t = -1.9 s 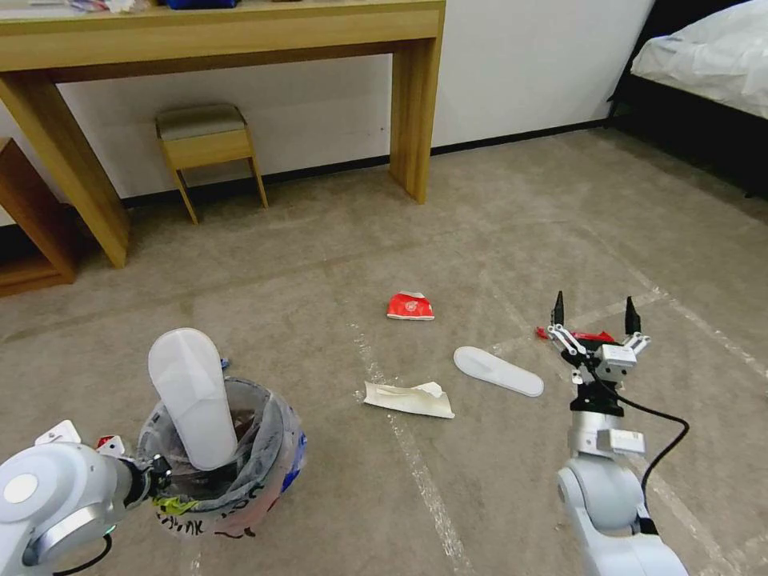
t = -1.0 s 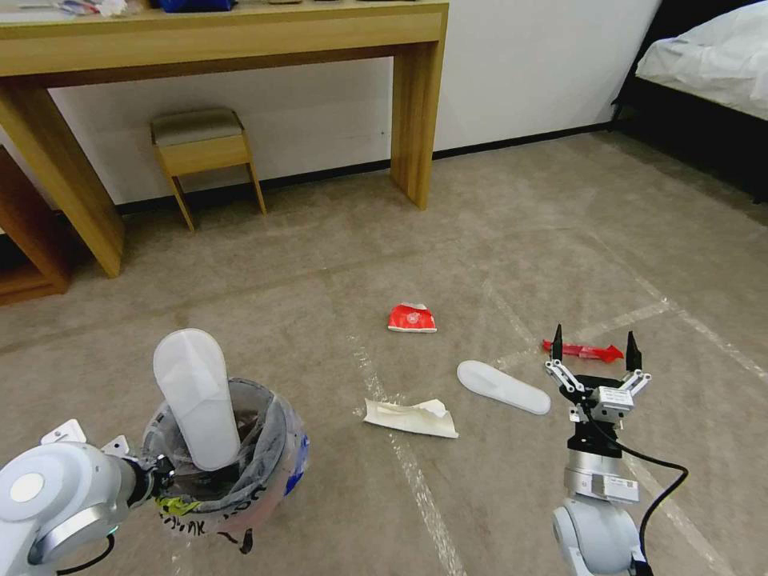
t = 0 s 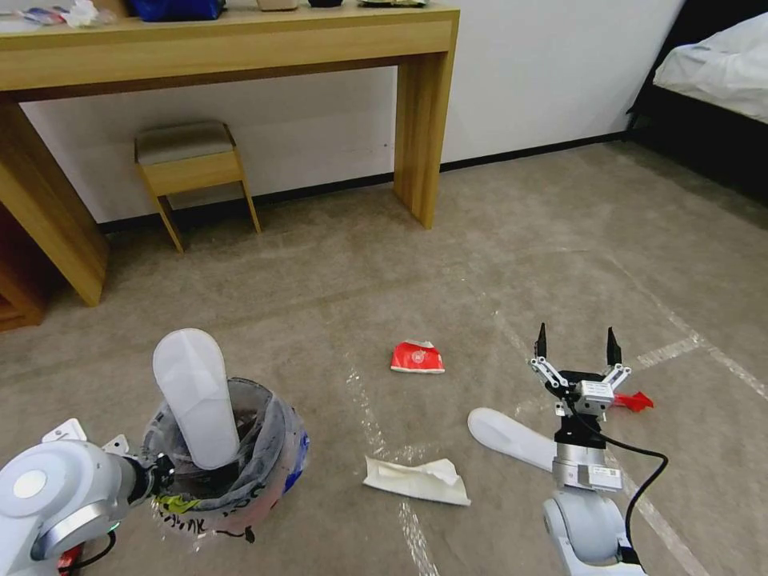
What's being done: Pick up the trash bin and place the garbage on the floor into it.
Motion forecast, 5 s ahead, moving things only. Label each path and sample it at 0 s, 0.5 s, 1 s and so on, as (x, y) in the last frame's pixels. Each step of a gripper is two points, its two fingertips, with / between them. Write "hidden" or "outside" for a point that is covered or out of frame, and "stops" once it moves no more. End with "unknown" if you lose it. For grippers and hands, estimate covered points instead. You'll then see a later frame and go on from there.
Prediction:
white paper towel: (419, 481) (422, 519) (422, 527) stops
white slipper: (520, 440) (530, 473) (532, 480) stops
white slipper: (197, 397) (195, 395) (195, 397) (198, 399) (197, 402) (198, 408) stops
robot's right gripper: (612, 332)/(545, 326) (611, 325)/(545, 321) (536, 304)/(488, 333) (487, 376)/(475, 426) (445, 408)/(449, 458) (442, 443)/(445, 492) (450, 453)/(447, 499) (452, 467)/(452, 514) (448, 471)/(449, 518) (440, 464)/(441, 511) (421, 445)/(418, 491)

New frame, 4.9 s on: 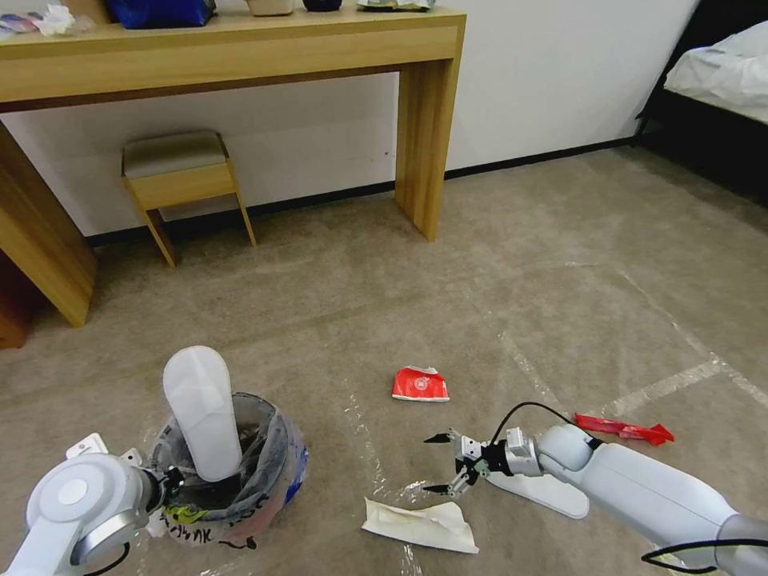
white paper towel: (422, 527) (422, 527) (422, 527) (422, 527) (422, 527) (422, 531) (424, 533) (427, 523) (441, 450) (471, 308) (419, 276)
robot's right gripper: (427, 441)/(425, 488) (413, 453)/(410, 499) (423, 472)/(421, 519) (433, 488)/(429, 536) (443, 498)/(439, 547) (448, 508)/(444, 549) (445, 517)/(443, 531) (449, 510)/(449, 510) (465, 442)/(465, 442) (521, 304)/(521, 304) (443, 230)/(443, 230)

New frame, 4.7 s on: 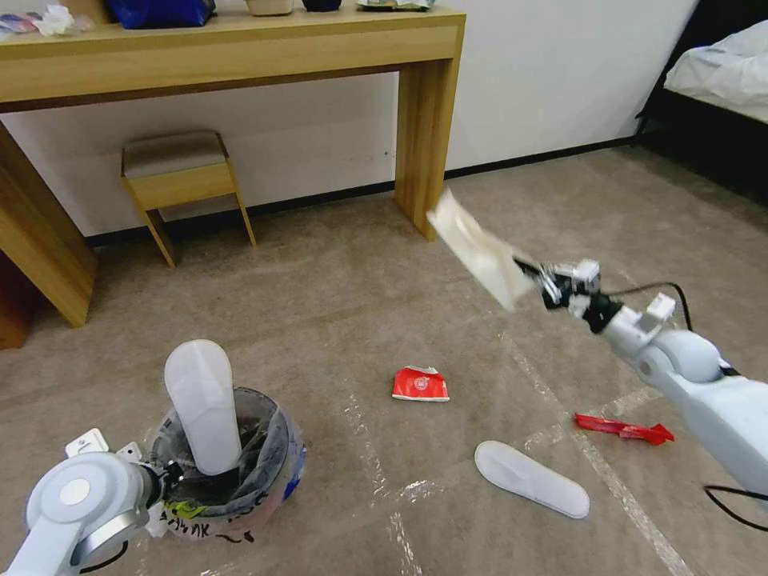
white paper towel: (482, 251) (377, 292) (272, 334) (196, 374) (163, 410) (172, 424) (195, 430) (208, 434) stops
robot's right gripper: (514, 248)/(514, 248) (384, 247)/(384, 247) (298, 314)/(298, 315) (253, 372)/(253, 372) (226, 401)/(226, 402) (232, 413)/(232, 413) (242, 401)/(235, 415) (251, 381)/(231, 424) (269, 316)/(240, 365) (430, 193)/(386, 217) (597, 240)/(537, 249)

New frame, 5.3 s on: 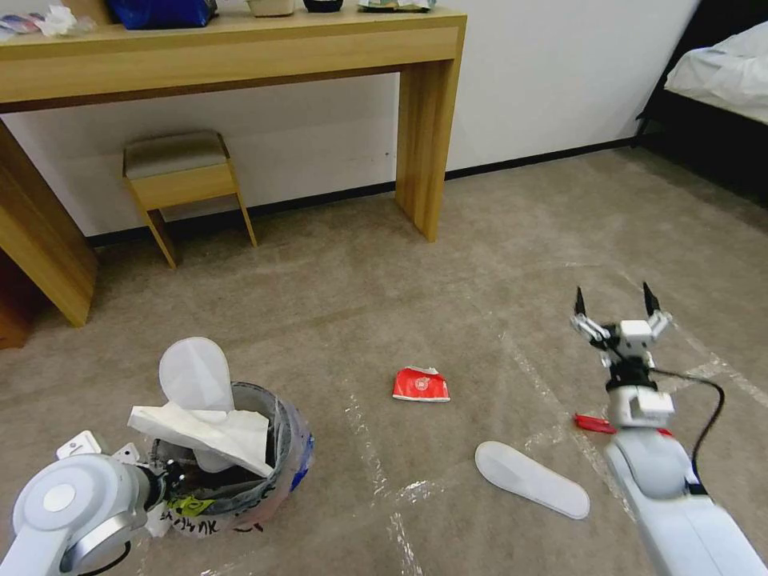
trash bin with plastic liner: (233, 458) (239, 456) (241, 456) (242, 459) (247, 461) (253, 462) (259, 464) stops
white paper towel: (204, 436) (211, 432) (216, 431) (217, 435) (222, 437) (228, 439) (235, 442) stops
white slipper: (200, 403) (208, 400) (212, 400) (213, 404) (218, 406) (225, 407) (232, 410) stops
robot's left gripper: (179, 484)/(179, 484) (186, 479)/(186, 479) (188, 477)/(189, 477) (189, 482)/(190, 482) (196, 485)/(196, 485) (202, 483)/(202, 483) (207, 486)/(207, 485) stops
robot's right gripper: (647, 285)/(581, 288) (639, 333)/(582, 347) (550, 397)/(534, 438) (549, 434)/(547, 482) (556, 454)/(550, 498) (562, 442)/(549, 480) (551, 439)/(536, 474) (535, 443)/(519, 476) (534, 454)/(518, 486) (536, 457)/(519, 488) (544, 457)/(525, 486)

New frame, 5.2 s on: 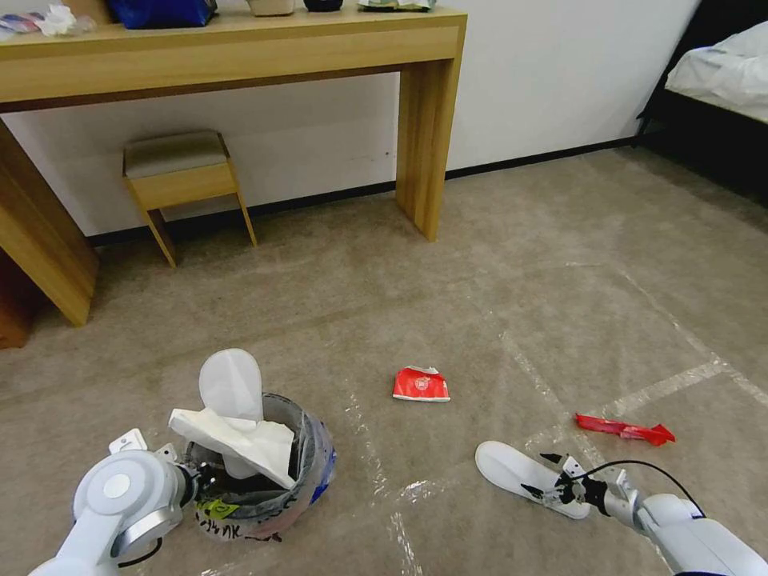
white slipper: (532, 480) (532, 480) (529, 480) (526, 476) (523, 472) (530, 439) (563, 366) (526, 260) (388, 270) (259, 326) (219, 372)
robot's right gripper: (545, 455)/(525, 484) (538, 452)/(519, 480) (527, 458)/(508, 487) (523, 460)/(506, 486) (516, 459)/(508, 470) (517, 436)/(517, 437) (553, 357)/(553, 358) (512, 256)/(511, 258) (369, 264)/(368, 265) (241, 323)/(240, 325) (203, 384)/(202, 386)

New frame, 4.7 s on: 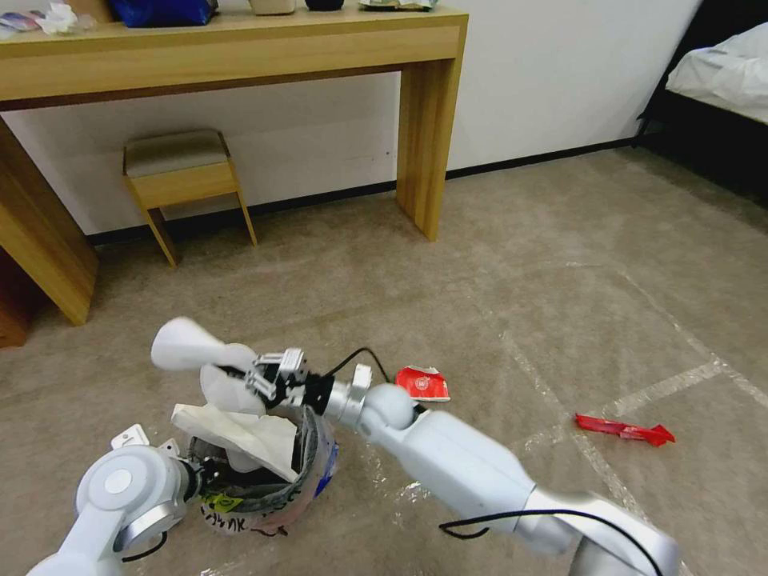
white slipper: (220, 358) (218, 381) (216, 405) (215, 424) (218, 425) (223, 430) (226, 433) (224, 433) (221, 433) (226, 431) (232, 430)
white slipper: (236, 407) (236, 408) (235, 409) (234, 409) (234, 407) (230, 405) (226, 403) (224, 403) (221, 402) (227, 401) (234, 399)
robot's left gripper: (212, 481)/(212, 481) (213, 482)/(213, 482) (210, 483)/(210, 483) (208, 483)/(208, 483) (208, 480)/(208, 480) (206, 480)/(206, 480) (204, 476)/(204, 476) (201, 475)/(201, 475) (197, 478)/(197, 478) (202, 477)/(202, 477) (207, 472)/(207, 472)
robot's right gripper: (219, 359)/(218, 361) (200, 399)/(199, 401) (198, 415)/(197, 417) (213, 421)/(210, 427) (225, 405)/(204, 439) (230, 376)/(199, 424) (235, 325)/(200, 370) (378, 190)/(339, 219) (580, 202)/(526, 219) (704, 289)/(631, 281) (741, 341)/(658, 327)

